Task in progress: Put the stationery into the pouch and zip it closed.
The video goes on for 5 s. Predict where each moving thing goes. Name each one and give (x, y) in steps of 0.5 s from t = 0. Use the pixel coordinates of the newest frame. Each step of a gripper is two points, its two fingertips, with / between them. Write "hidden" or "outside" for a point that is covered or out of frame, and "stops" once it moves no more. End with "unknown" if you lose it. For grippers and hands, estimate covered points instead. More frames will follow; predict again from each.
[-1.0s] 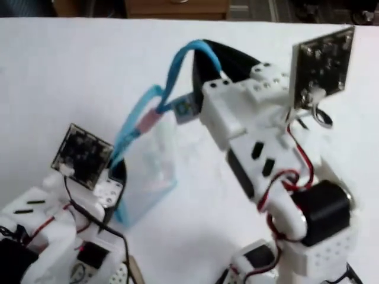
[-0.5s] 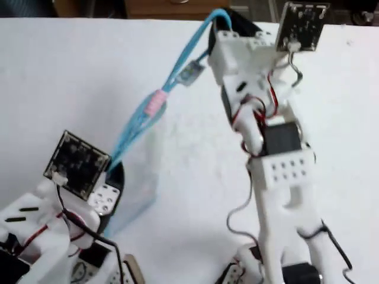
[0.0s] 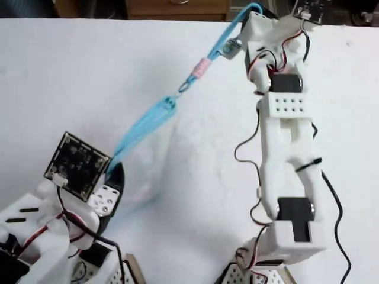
clear pouch with blue trim: (136, 163) (134, 161) (127, 144) (138, 135) (162, 138) (187, 141) (192, 142) stops
left gripper: (112, 160)/(119, 163) (110, 162)/(117, 164) (102, 139)/(110, 140) (97, 122)/(113, 124) (97, 119)/(126, 124) (97, 117)/(138, 123) (94, 138)/(122, 141) (90, 164)/(98, 164) (74, 181)/(82, 180) (78, 186)/(85, 186) (78, 186)/(85, 186)
right gripper: (249, 10)/(256, 5) (249, 19)/(265, 14) (223, 39)/(253, 35) (215, 62)/(246, 60) (228, 83)/(252, 82) (241, 104)/(257, 105) (238, 140)/(250, 140) (232, 180)/(239, 177) (241, 195)/(248, 193) stops

